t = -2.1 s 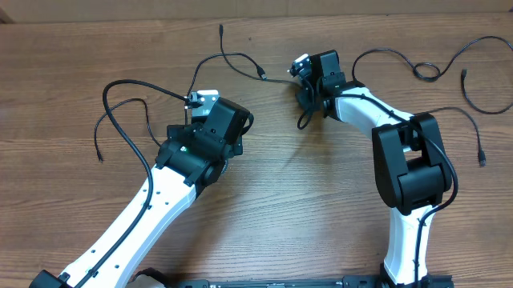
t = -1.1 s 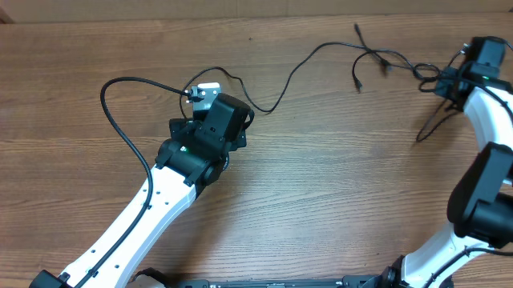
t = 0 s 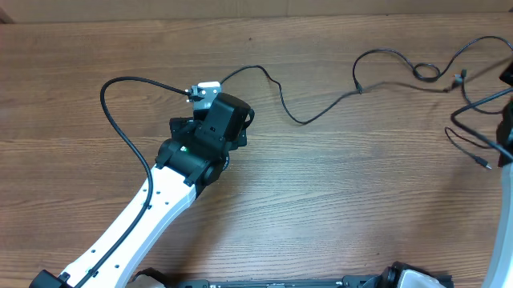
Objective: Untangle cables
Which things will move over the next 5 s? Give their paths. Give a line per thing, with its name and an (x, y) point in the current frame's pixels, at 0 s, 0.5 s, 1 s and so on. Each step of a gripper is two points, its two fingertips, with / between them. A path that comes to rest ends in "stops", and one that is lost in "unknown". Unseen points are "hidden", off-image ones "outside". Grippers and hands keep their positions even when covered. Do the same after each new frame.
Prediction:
wavy black cable: (325, 92) (335, 103) stops
black USB cable with silver plug: (489, 114) (494, 162) (479, 184) (471, 202) stops
robot's left gripper: (186, 125)/(229, 119) (186, 125)/(229, 119) (188, 120)/(231, 114) (188, 120)/(231, 114) (189, 123)/(231, 117) (184, 145)/(229, 146) (137, 157)/(189, 151) (145, 157)/(196, 152) (149, 156)/(199, 150) (153, 156)/(202, 151) (161, 152)/(210, 148)
robot's right gripper: outside outside outside (511, 83)/outside (401, 78)/(439, 87) (371, 98)/(414, 101) (394, 106)/(443, 115) (403, 104)/(452, 117) (406, 88)/(454, 102) (400, 76)/(446, 89) (412, 101)/(458, 117)

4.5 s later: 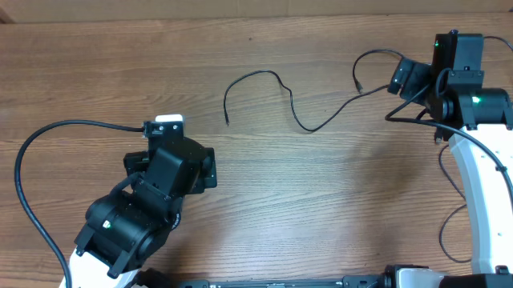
robot's left gripper: (153, 156)/(202, 151) (161, 152)/(210, 148) (169, 149)/(216, 146) (178, 148)/(226, 147) (158, 158)/(208, 154) (143, 185)/(188, 171) (149, 186)/(194, 173) (172, 193)/(215, 185) (174, 194)/(217, 186) (175, 194)/(218, 187) (159, 198)/(201, 185)
robot's right gripper: (400, 76)/(446, 89) (412, 101)/(458, 117) (412, 103)/(457, 120) (401, 117)/(449, 134) (426, 164)/(481, 187) (427, 189)/(480, 209) (428, 181)/(481, 201) (425, 196)/(478, 217) (437, 138)/(487, 155) (394, 125)/(445, 126) (375, 163)/(419, 162)

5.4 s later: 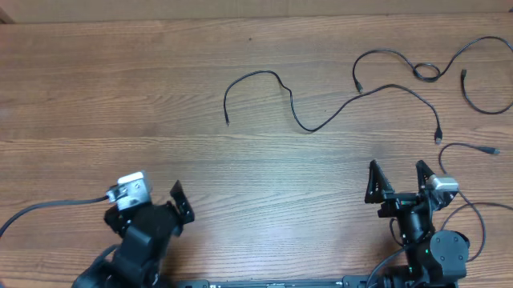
robot's left gripper: (132, 198)/(176, 184) (110, 205)/(155, 189) (104, 202)/(146, 183) (101, 203)/(145, 184) (110, 190)/(154, 176) (114, 189)/(158, 178) (116, 189)/(160, 179) (117, 191)/(161, 181) stops

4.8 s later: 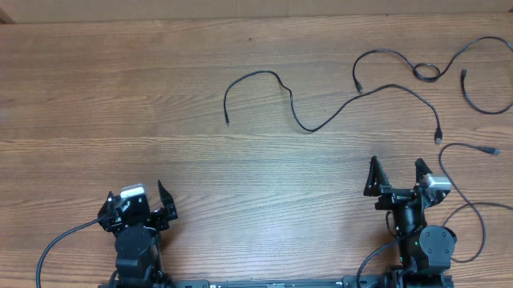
robot's left gripper: (115, 194)/(158, 183) (115, 194)/(158, 183) (115, 194)/(158, 183) (115, 194)/(158, 183) (114, 194)/(157, 183) (129, 189)/(172, 183) (134, 187)/(176, 183) (137, 187)/(179, 184) stops

